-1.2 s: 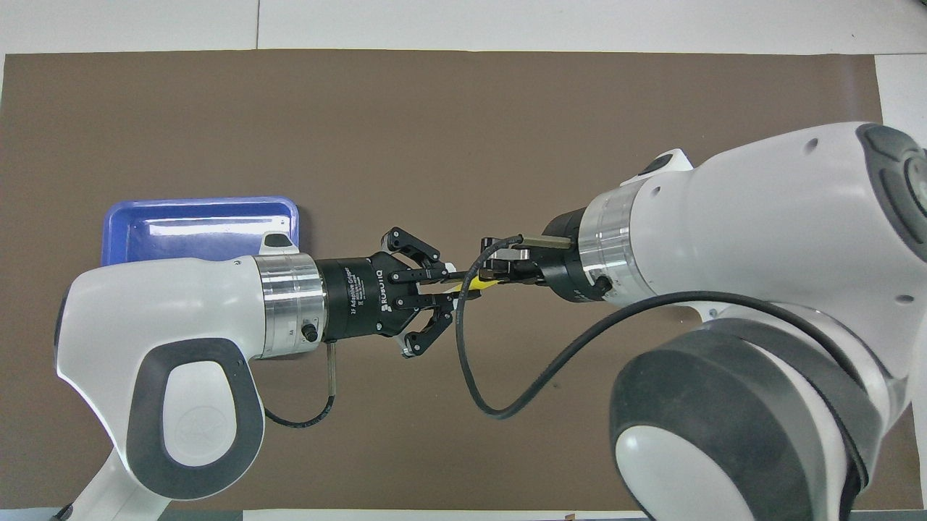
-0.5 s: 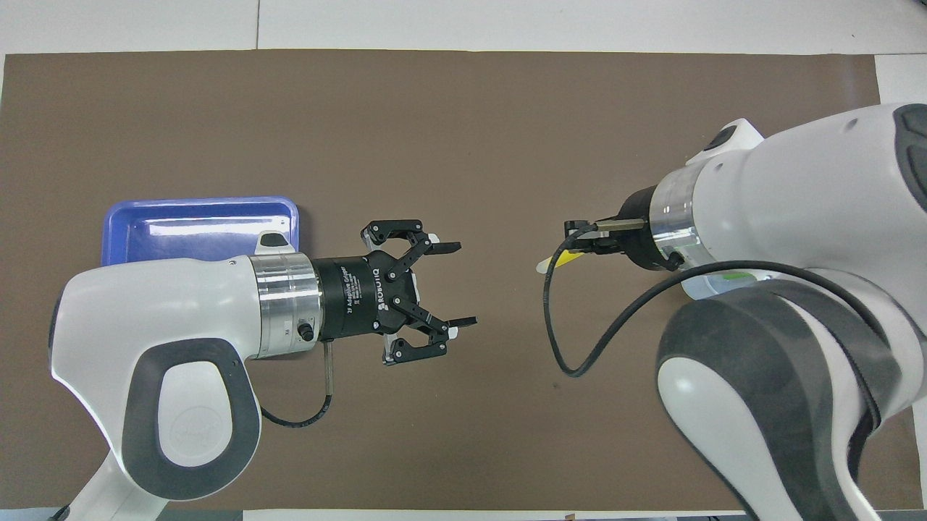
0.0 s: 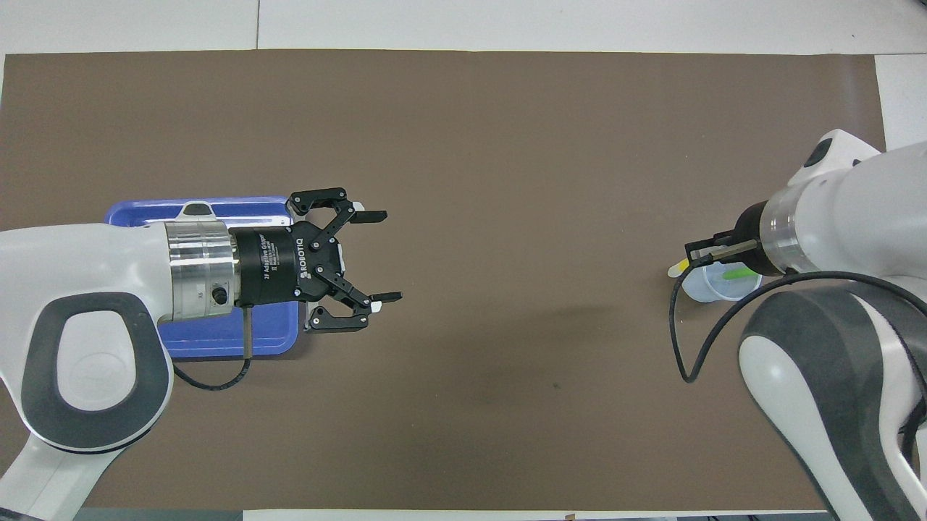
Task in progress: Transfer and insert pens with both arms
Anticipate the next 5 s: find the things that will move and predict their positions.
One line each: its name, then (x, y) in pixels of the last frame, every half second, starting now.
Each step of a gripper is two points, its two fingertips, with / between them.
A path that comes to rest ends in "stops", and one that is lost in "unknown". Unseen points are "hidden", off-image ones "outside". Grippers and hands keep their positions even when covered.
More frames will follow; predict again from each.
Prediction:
yellow pen: (691, 263) (751, 279) (742, 277) (730, 275) (724, 275) stops
robot's left gripper: (375, 216)/(389, 290) (345, 228)/(350, 299) (282, 209)/(285, 278) (217, 230)/(188, 289) (134, 222)/(68, 257) (124, 251)/(50, 259) (120, 259)/(45, 263) (125, 254)/(44, 260) (128, 254)/(45, 259) (121, 253)/(38, 258) (115, 253)/(32, 258)
robot's right gripper: (719, 253)/(706, 256) (771, 272)/(759, 275) (764, 271)/(752, 275) (746, 268)/(734, 271) (739, 268)/(728, 271) (735, 272)/(724, 275) (733, 274)/(722, 277) (745, 269)/(711, 279) (771, 247)/(717, 264) (816, 232)/(750, 243) (882, 232)/(804, 233)

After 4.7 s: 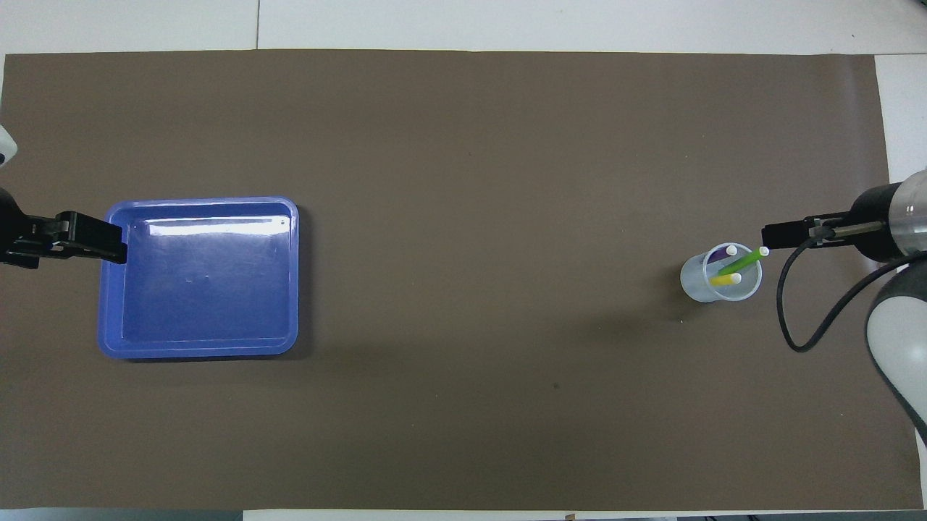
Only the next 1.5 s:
robot's left gripper: (118, 253)/(35, 258) (113, 253)/(29, 259) (99, 255)/(12, 262) (114, 254)/(31, 260)
robot's right gripper: (835, 230)/(766, 238) (901, 230)/(819, 230) outside/(844, 232) (922, 239)/(838, 236)

